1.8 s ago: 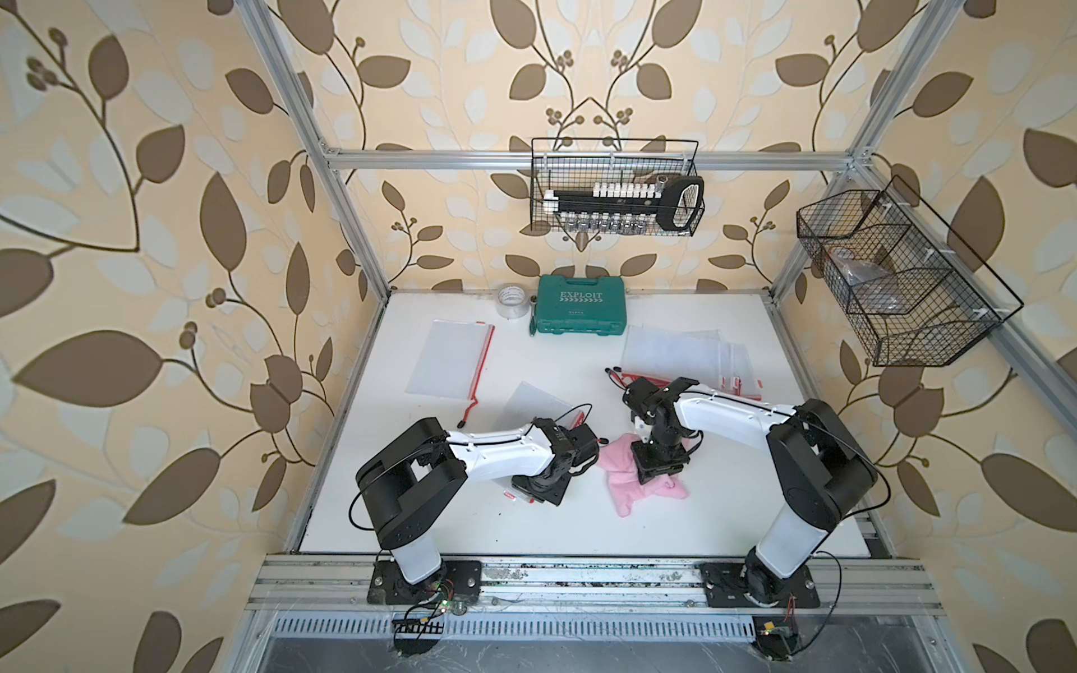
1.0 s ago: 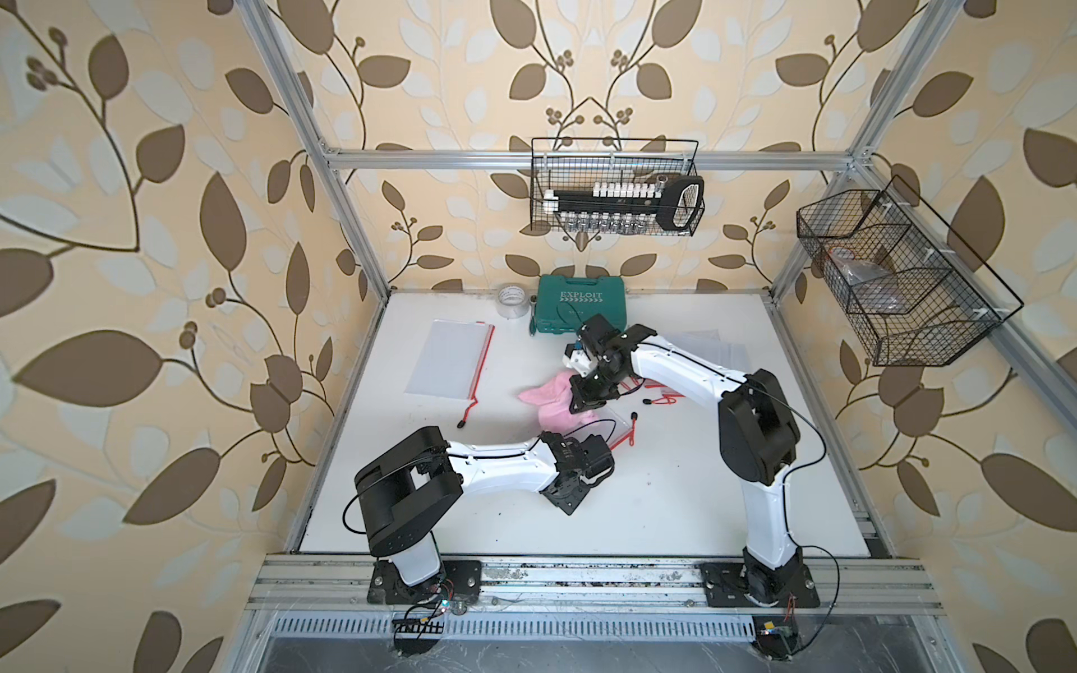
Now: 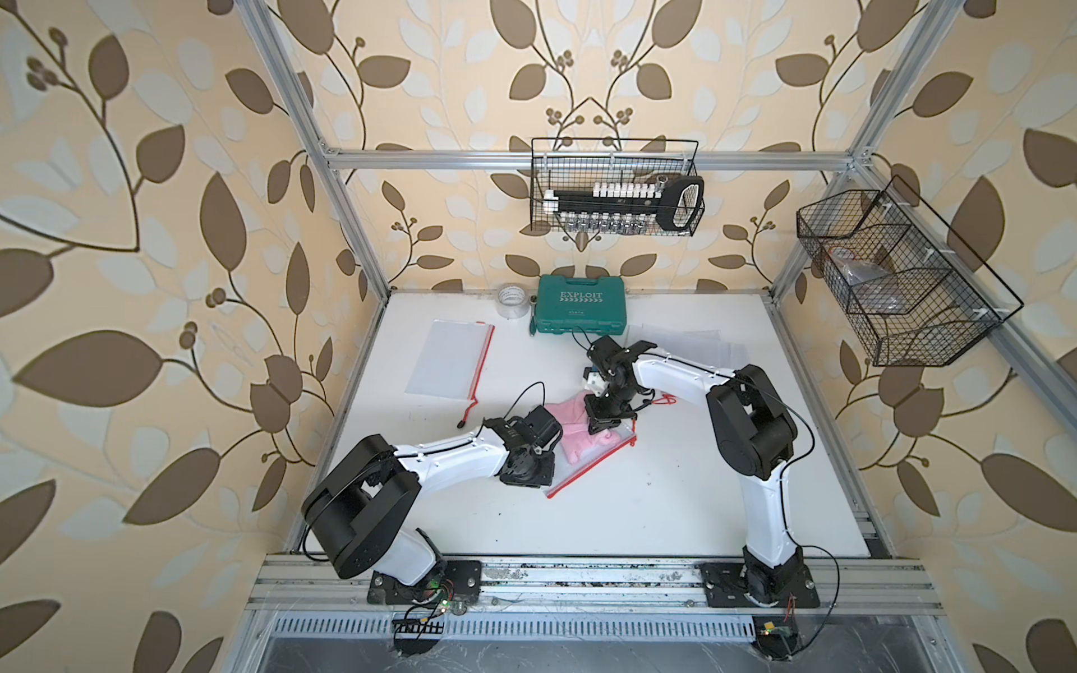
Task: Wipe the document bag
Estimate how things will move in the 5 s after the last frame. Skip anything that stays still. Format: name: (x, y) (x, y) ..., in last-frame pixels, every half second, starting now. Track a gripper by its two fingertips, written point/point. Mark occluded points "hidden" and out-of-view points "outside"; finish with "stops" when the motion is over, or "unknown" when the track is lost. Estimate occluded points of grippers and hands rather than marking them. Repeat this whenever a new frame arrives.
pink cloth: (582, 426) (566, 428) (559, 440) (562, 463) (575, 423) (585, 418) (599, 425) (597, 428) (598, 428) (603, 426) (636, 415)
clear document bag with red zipper: (570, 441) (569, 441) (569, 444) (569, 450) (567, 441) (567, 446) (566, 448) (567, 446) (555, 436) (528, 415) (519, 400)
robot's left gripper: (539, 477)/(540, 477) (544, 466)/(544, 466) (540, 469)/(540, 469) (530, 472)/(530, 472) (527, 472)/(527, 472) (523, 471)/(523, 471) (518, 469)/(519, 469) (509, 460)/(523, 451) (529, 448)/(537, 440) (501, 408)/(501, 408) (497, 371)/(497, 371)
robot's right gripper: (591, 431)/(593, 431) (571, 435)/(572, 434) (594, 420)/(596, 420) (567, 471)/(568, 471) (599, 422)/(601, 422) (612, 432)/(614, 431) (611, 439)/(612, 439) (610, 440)/(612, 440) (607, 441)/(608, 442) (616, 437)/(617, 437) (645, 426)/(646, 426)

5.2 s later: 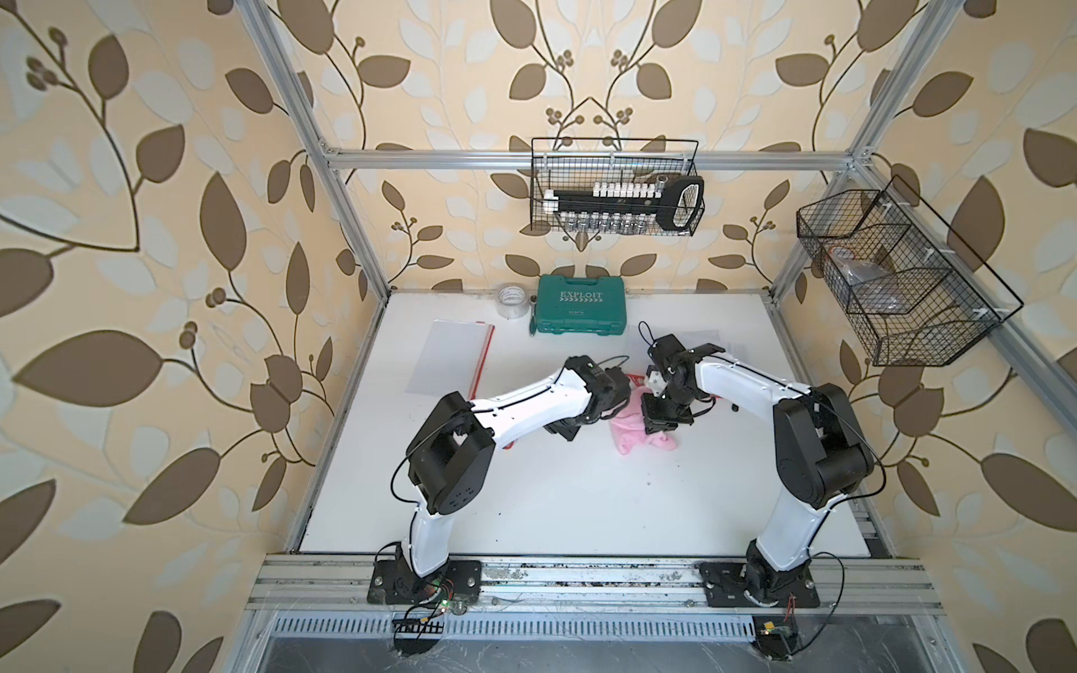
pink cloth: (641, 419) (648, 421) (581, 417) (585, 425) (595, 423) (554, 424) (550, 426) (581, 432) (620, 434) (555, 431) (653, 439)
clear document bag with red zipper: (547, 414) (542, 451) (533, 446) (553, 443) (564, 442) stops
robot's left gripper: (538, 416)/(538, 416) (564, 444)/(581, 450) (505, 416)/(515, 412) (500, 430)/(513, 423) (524, 449)/(529, 448) (529, 451)/(529, 451) (529, 450)/(529, 450) (529, 449)/(529, 449) (528, 450)/(528, 450) (524, 452)/(524, 452) (517, 453)/(517, 453)
robot's right gripper: (649, 431)/(650, 431) (655, 431)/(656, 432) (600, 407)/(601, 407) (603, 441)/(605, 441) (611, 429)/(612, 428) (568, 422)/(569, 421) (591, 427)/(593, 427) (557, 463)/(559, 462) (640, 434)/(642, 433) (568, 441)/(569, 441) (675, 448)/(677, 448)

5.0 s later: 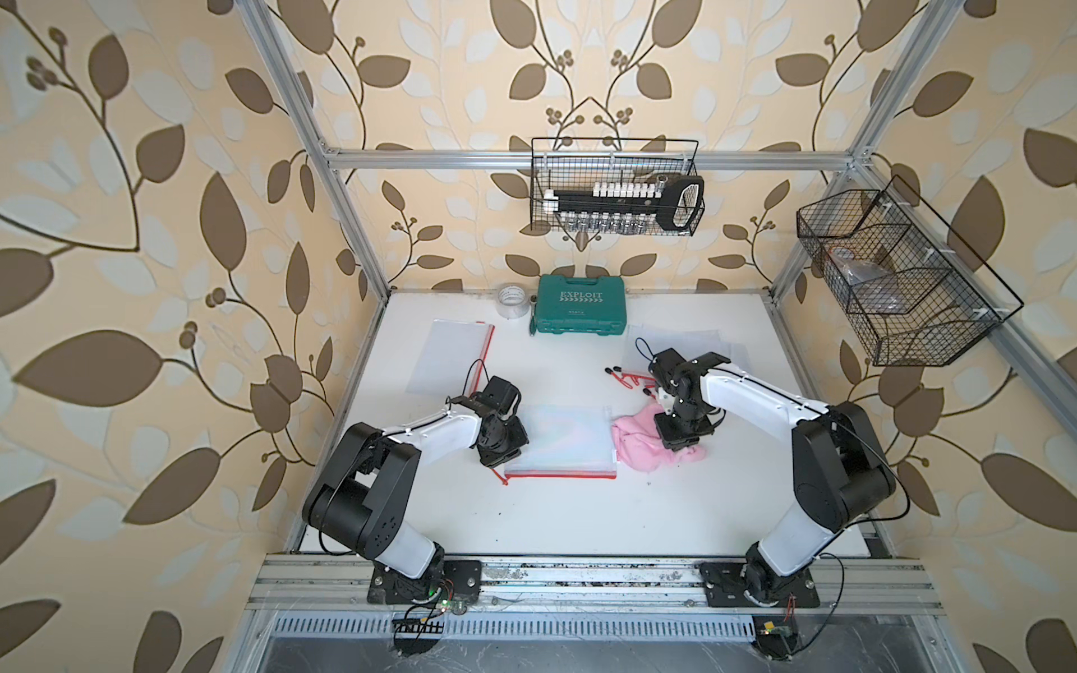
clear document bag with red zipper: (562, 441) (538, 444) (538, 444) (538, 444) (538, 444) (538, 444) (538, 444) (537, 444) (536, 444) (534, 445) (562, 386)
robot's left gripper: (517, 453)/(517, 453) (497, 450)/(497, 450) (587, 417)/(595, 415) (644, 448)/(651, 448) (636, 457)/(644, 458) (629, 425)/(641, 426) (530, 443)/(542, 440) (525, 442)/(537, 439) (524, 442)/(535, 439) (524, 440)/(535, 437) (507, 424)/(520, 418)
robot's right gripper: (675, 448)/(677, 448) (662, 460)/(704, 457) (652, 451)/(695, 450) (655, 449)/(697, 450) (674, 408)/(721, 411) (635, 393)/(665, 397) (573, 416)/(594, 419) (572, 429)/(597, 432) (553, 430)/(573, 437) (565, 444)/(568, 445) (589, 378)/(591, 378)

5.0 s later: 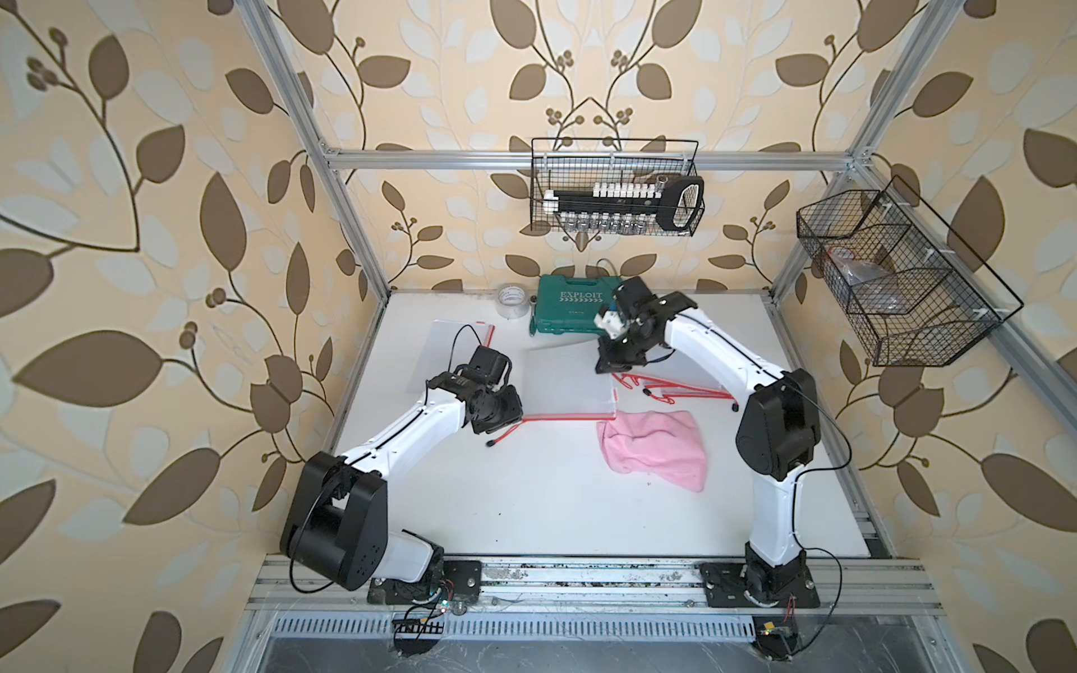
clear document bag with red zipper: (564, 382) (680, 363) stops
clear document bag with red zipper: (451, 360) (451, 360) (451, 360) (451, 360) (451, 360) (451, 360) (451, 360) (470, 384) (509, 428) (523, 441) (538, 441)
robot's left gripper: (507, 419)/(520, 414) (506, 415)/(519, 410) (502, 415)/(514, 409) (498, 414)/(511, 409) (481, 416)/(494, 407) (447, 423)/(463, 404) (457, 379)/(467, 367) (494, 404)/(507, 395) (535, 459)/(549, 457) (550, 490)/(564, 491) (521, 477)/(541, 475)
robot's right gripper: (599, 370)/(601, 370) (703, 357)/(705, 356) (712, 342)/(714, 342) (718, 363)/(720, 362) (697, 353)/(734, 341) (654, 333)/(692, 325) (583, 379)/(616, 365) (581, 381)/(614, 367) (557, 391)/(587, 375) (566, 411)/(574, 405) (590, 417)/(591, 416)

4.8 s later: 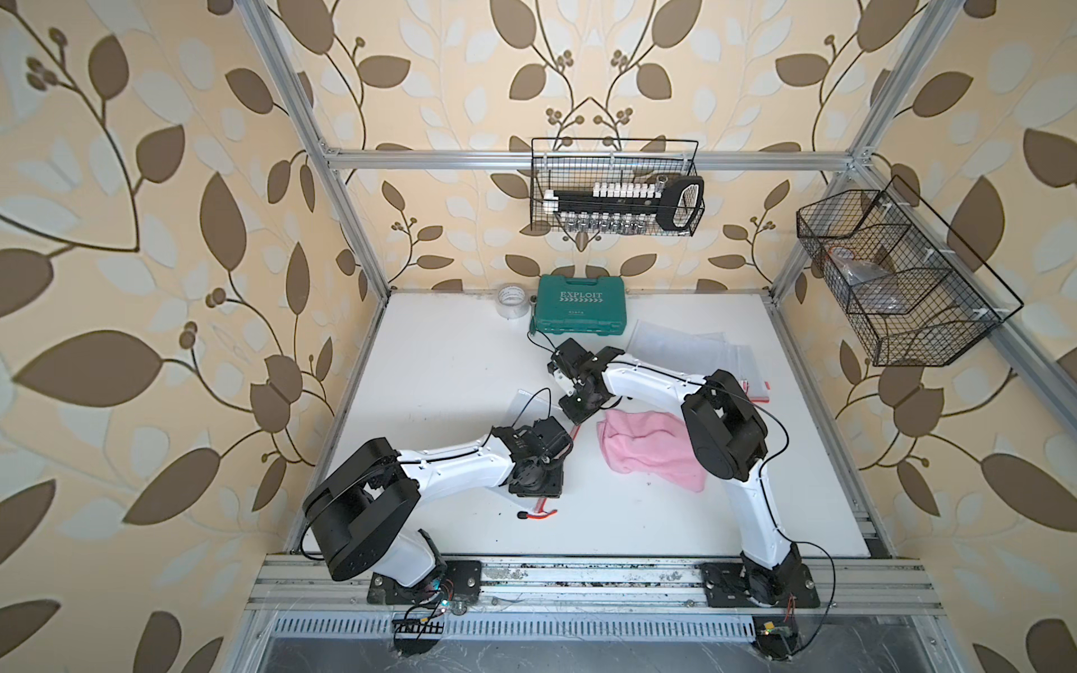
pink cloth: (655, 448) (662, 449) (664, 451) (665, 451) (666, 452) (668, 453) (586, 417) (581, 398) (582, 410) (567, 414) (569, 408)
clear document bag with red zipper: (532, 448) (551, 429) (557, 424) (557, 424) (557, 424) (557, 424) (556, 424) (555, 424) (550, 422) stops
robot's left gripper: (537, 487)/(555, 488) (507, 463)/(527, 458) (506, 450)/(509, 449) (515, 437)/(515, 437) (515, 435)/(515, 435) (514, 436)/(514, 436) stops
robot's right gripper: (578, 415)/(580, 413) (606, 422)/(608, 421) (611, 419)/(614, 417) (609, 420)/(617, 417) (622, 431)/(661, 417) (661, 454)/(667, 453) (574, 380)/(576, 379) (554, 414)/(555, 414) (546, 426)/(547, 426) (607, 400)/(609, 400) (543, 429)/(545, 429)

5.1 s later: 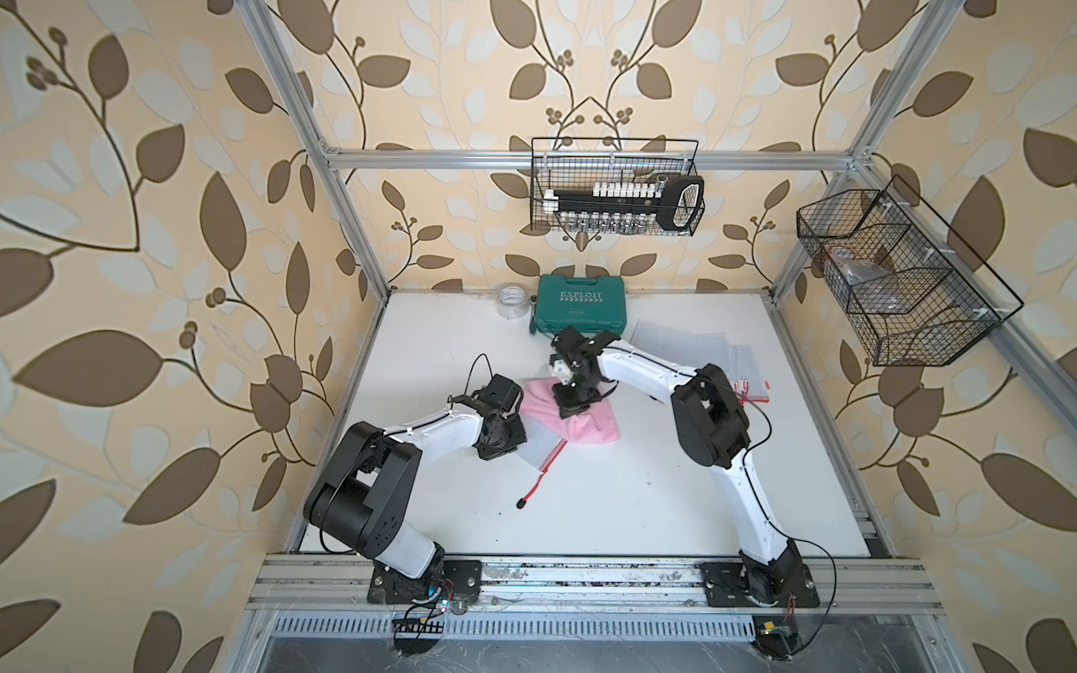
pink cloth: (570, 412) (569, 407) (576, 411) (576, 411) (576, 412) (605, 395) (633, 417) (649, 420) (637, 425) (620, 433) (603, 441)
clear document bag with red zipper: (545, 419) (544, 422) (545, 421) (545, 421) (548, 419) (499, 395) (537, 397) (544, 435) (547, 442) (554, 440) (560, 437)
robot's left gripper: (512, 445)/(512, 445) (509, 450)/(509, 450) (502, 449)/(515, 443) (508, 447)/(525, 435) (530, 425)/(534, 419) (490, 409)/(490, 409) (482, 390)/(482, 390) (549, 440)/(561, 449) (510, 425)/(516, 423) (464, 423)/(471, 419) (499, 434)/(508, 428)
robot's right gripper: (566, 414)/(567, 414) (563, 403)/(565, 403) (575, 412)/(576, 411) (575, 412)/(576, 411) (576, 412)/(577, 411) (602, 399)/(603, 399) (630, 411)/(632, 411) (648, 408)/(650, 408) (603, 390)/(604, 390) (539, 434)/(541, 433) (602, 439)/(604, 438)

